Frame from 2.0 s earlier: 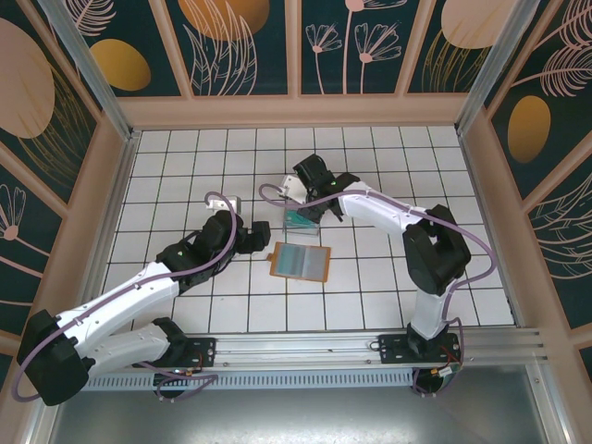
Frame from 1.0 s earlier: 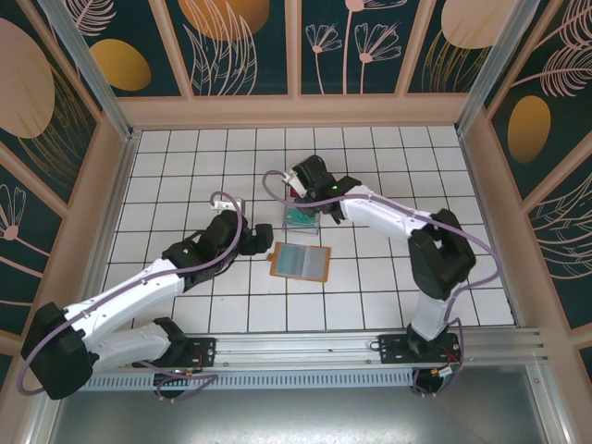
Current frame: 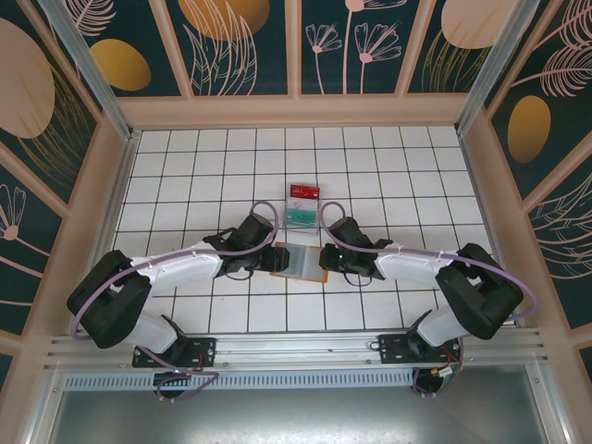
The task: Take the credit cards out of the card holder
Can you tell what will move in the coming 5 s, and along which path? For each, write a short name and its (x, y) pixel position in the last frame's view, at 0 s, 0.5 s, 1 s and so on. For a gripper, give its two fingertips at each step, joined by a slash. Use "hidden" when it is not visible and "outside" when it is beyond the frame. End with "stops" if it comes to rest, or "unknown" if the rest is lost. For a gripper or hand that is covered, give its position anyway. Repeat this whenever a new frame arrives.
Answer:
robot's left gripper: (269, 258)/(285, 260) (273, 262)/(287, 264) (279, 257)/(293, 259) (274, 261)/(289, 263) (270, 258)/(286, 260) (270, 258)/(286, 260) (275, 259)/(291, 261) (280, 260)/(298, 263) (284, 260)/(304, 263) (282, 250)/(297, 252) (274, 249)/(284, 250)
robot's right gripper: (323, 259)/(327, 260) (321, 258)/(324, 259) (318, 257)/(322, 258) (316, 256)/(320, 257) (314, 255)/(318, 256) (314, 255)/(318, 256) (314, 255)/(318, 256) (314, 255)/(317, 255) (313, 254)/(317, 255) (319, 251)/(326, 253) (306, 238)/(313, 239)

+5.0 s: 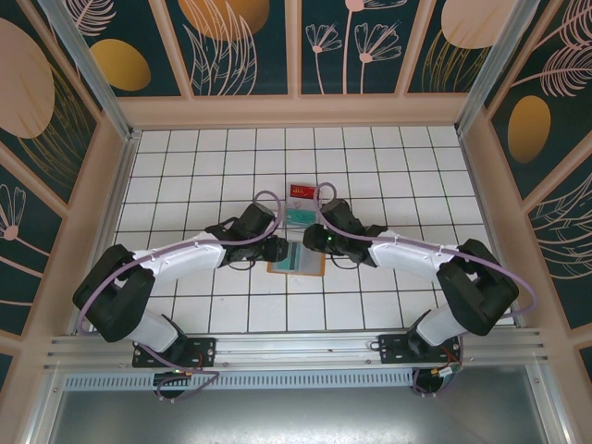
teal card with black stripe: (288, 256) (288, 255) (288, 255) (289, 255) (290, 255) (295, 255) (298, 255) (319, 253) (319, 217) (305, 197) (298, 214)
robot's left gripper: (274, 248)/(284, 250) (273, 257)/(279, 258) (274, 261)/(279, 261) (274, 262)/(279, 262) (275, 262)/(278, 262) (276, 262)/(278, 262) (276, 262)/(278, 262) (276, 262)/(278, 262) (270, 256)/(283, 257) (249, 240)/(279, 239) (235, 242)/(266, 238)
robot's right gripper: (307, 238)/(314, 240) (297, 241)/(302, 242) (297, 256)/(300, 257) (295, 256)/(297, 257) (297, 257)/(297, 257) (303, 256)/(307, 258) (305, 256)/(305, 256) (326, 254)/(326, 254) (329, 214)/(329, 214) (312, 198)/(312, 198) (305, 210)/(305, 210)

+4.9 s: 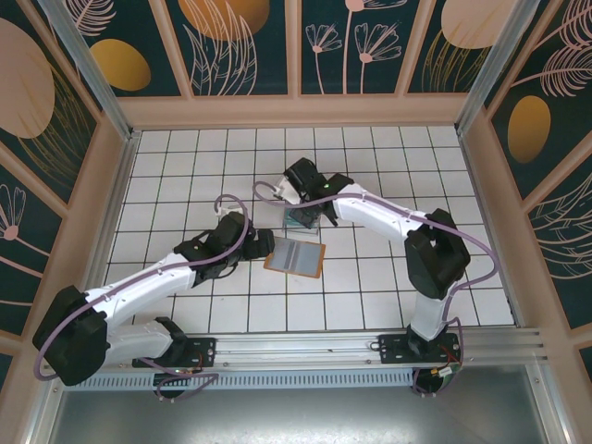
teal card with black stripe: (298, 214) hidden (297, 224) (297, 226) (297, 227) (301, 223) stops
robot's left gripper: (236, 241)/(267, 237) (234, 243)/(265, 239) (233, 244)/(265, 240) (233, 245)/(264, 241) (232, 245)/(263, 240) (232, 245)/(263, 241) (244, 248)/(268, 247) (267, 254)/(281, 254) (271, 260)/(284, 261) stops
robot's right gripper: (303, 208)/(303, 208) (304, 215)/(304, 215) (306, 216)/(306, 215) (306, 217)/(306, 217) (304, 220)/(304, 220) (308, 211)/(311, 202) (312, 204)/(320, 199) (318, 255)/(328, 256) (315, 258)/(323, 260) stops

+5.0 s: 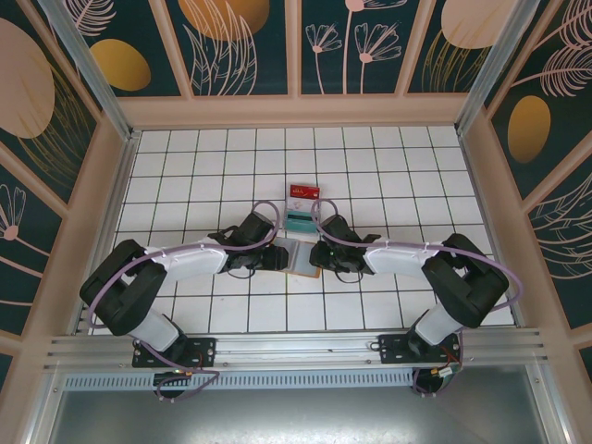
robot's left gripper: (273, 260)/(285, 260) (277, 261)/(293, 262) (284, 260)/(298, 261) (298, 255)/(310, 258) (279, 249)/(287, 250) (272, 253)/(276, 254) (272, 258)/(276, 258) stops
robot's right gripper: (314, 258)/(323, 260) (314, 258)/(323, 260) (313, 257)/(322, 259) (313, 257)/(322, 259) (314, 244)/(324, 247) (298, 240)/(302, 241) (292, 253)/(296, 255) (293, 257)/(295, 258) (295, 256)/(295, 256) (300, 256)/(300, 257) (295, 253)/(298, 255)

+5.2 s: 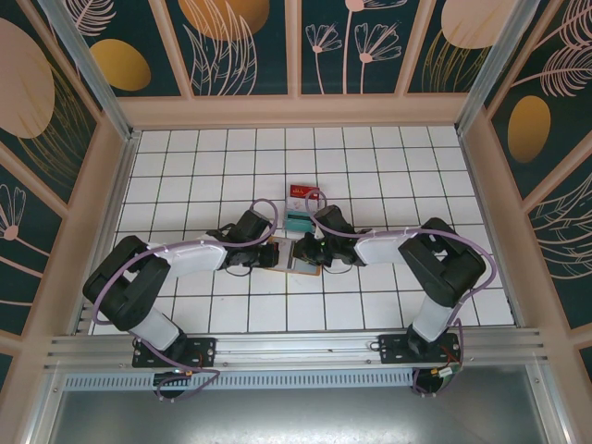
white card with black stripe: (286, 253) (286, 253) (288, 253) (293, 255) (304, 256) (316, 246) (310, 211) (304, 201) stops
robot's left gripper: (276, 259)/(276, 259) (276, 258)/(276, 258) (277, 257)/(278, 257) (277, 257)/(277, 257) (277, 257)/(277, 257) (277, 257)/(278, 257) (264, 250)/(280, 250) (256, 247)/(278, 247) (249, 249)/(278, 248) stops
robot's right gripper: (294, 254)/(297, 256) (295, 255)/(295, 255) (299, 256)/(299, 256) (300, 255)/(300, 255) (311, 260)/(312, 260) (327, 252)/(328, 252) (322, 206)/(322, 206) (314, 200)/(315, 200) (310, 203)/(310, 203) (307, 204)/(309, 197) (305, 195)/(311, 187)

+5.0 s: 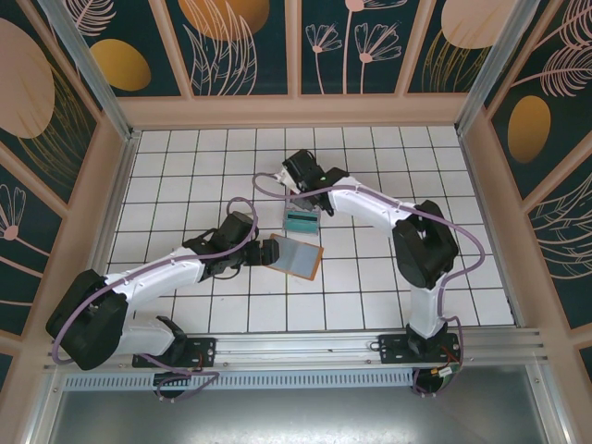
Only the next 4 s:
robot's left gripper: (247, 251)/(274, 250) (258, 256)/(277, 255) (265, 257)/(283, 257) (266, 258)/(284, 258) (276, 260)/(292, 260) (290, 259)/(305, 261) (273, 243)/(288, 243) (263, 252)/(279, 251) (261, 253)/(278, 252)
robot's right gripper: (306, 194)/(311, 186) (314, 233)/(323, 231) (317, 262)/(321, 263) (314, 260)/(318, 261) (313, 260)/(318, 261) (313, 260)/(317, 261) (314, 259)/(318, 260) (312, 255)/(314, 256) (311, 255)/(314, 255)

